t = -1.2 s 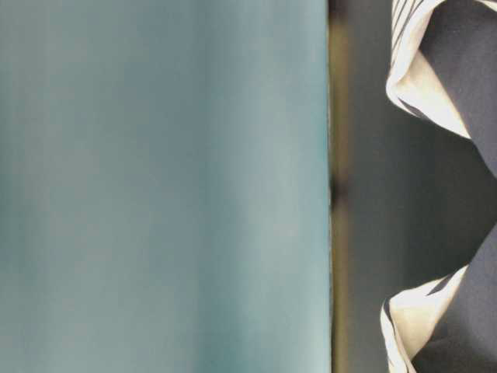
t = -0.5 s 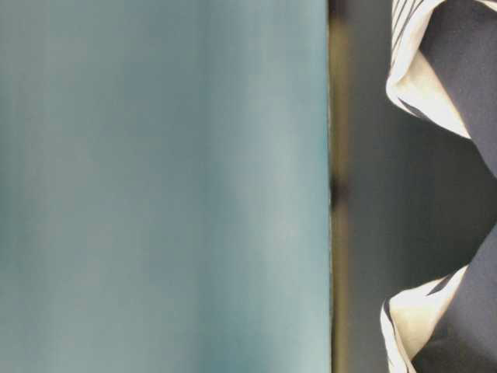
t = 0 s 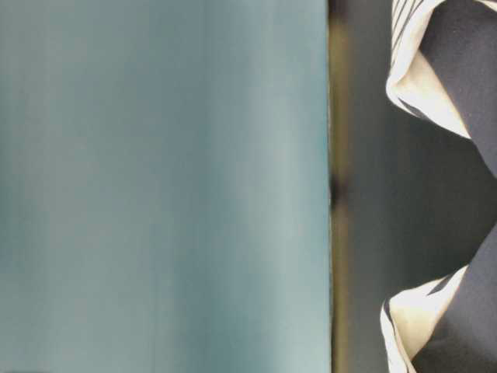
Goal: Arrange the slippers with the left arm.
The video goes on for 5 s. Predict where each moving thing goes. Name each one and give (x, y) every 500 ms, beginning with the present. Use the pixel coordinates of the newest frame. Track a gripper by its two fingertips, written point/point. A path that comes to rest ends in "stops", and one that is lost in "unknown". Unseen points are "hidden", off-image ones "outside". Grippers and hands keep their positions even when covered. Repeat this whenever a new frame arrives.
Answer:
navy slipper with striped band: (452, 328) (452, 328) (452, 328) (454, 326) (452, 311) (450, 295) (449, 282) (447, 278) stops
black and white robot gripper: outside (346, 371)/(332, 353) (410, 344)/(404, 340) (423, 351)/(418, 347) (423, 321)/(418, 317) (423, 290)/(419, 288) (427, 265)/(418, 263) (426, 252)/(395, 248) (368, 181)/(327, 172) (400, 71)/(343, 52) (453, 39)/(415, 19)

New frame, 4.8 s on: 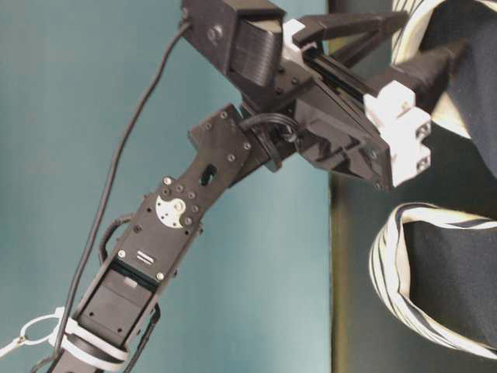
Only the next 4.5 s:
navy slipper with striped band: (450, 66) (453, 70) (359, 74) (396, 118) (426, 138) (439, 137) (443, 131) stops
black and white robot gripper: (467, 47)/(407, 17) (433, 29)/(428, 22) (342, 74)/(338, 72) (371, 129)/(368, 128) (390, 142)/(386, 141) (401, 137)/(388, 137) (400, 135)/(376, 144) (351, 124)/(336, 129) (300, 158)/(290, 155) (257, 225)/(245, 218)

